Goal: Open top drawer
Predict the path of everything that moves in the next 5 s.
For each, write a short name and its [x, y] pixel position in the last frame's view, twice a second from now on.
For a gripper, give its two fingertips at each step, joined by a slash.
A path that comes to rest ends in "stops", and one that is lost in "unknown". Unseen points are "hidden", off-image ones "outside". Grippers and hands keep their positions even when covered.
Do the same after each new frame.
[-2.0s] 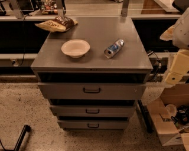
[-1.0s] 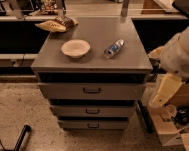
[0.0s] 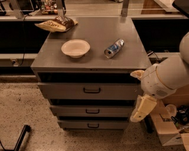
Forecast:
gray top drawer: [92, 88] [92, 88] [92, 88] [92, 88] [92, 88] [92, 89] [92, 89] [92, 92] [92, 96] [92, 98] [92, 98]
robot gripper: [131, 74]/[132, 120] [130, 78]/[128, 119] [128, 78]/[123, 114] [123, 76]/[118, 110] [121, 76]/[115, 108] [119, 77]/[114, 106] [116, 81]/[112, 102] [113, 87]/[112, 106] [112, 93]/[113, 111] [111, 88]/[113, 114] [111, 84]/[114, 114]

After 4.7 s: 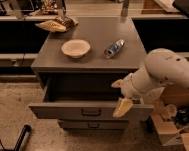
gray top drawer: [92, 98] [92, 98] [92, 98] [92, 98] [92, 98] [92, 98] [92, 98] [91, 99] [91, 102] [91, 106] [91, 109]
robot gripper: [112, 86]/[114, 116] [111, 84]/[113, 113] [110, 85]/[112, 108] [109, 89]/[110, 102] [108, 93]/[108, 96] [104, 95]/[104, 98] [100, 96]/[100, 99] [93, 103]/[94, 105] [92, 109]/[93, 111] [93, 115]/[94, 118] [95, 120]/[97, 123]

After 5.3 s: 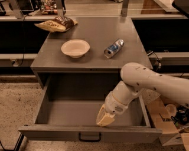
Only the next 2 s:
robot gripper: [97, 122]/[99, 125] [101, 113]/[103, 116] [105, 104]/[107, 107] [105, 102]/[106, 110] [105, 94]/[106, 119]

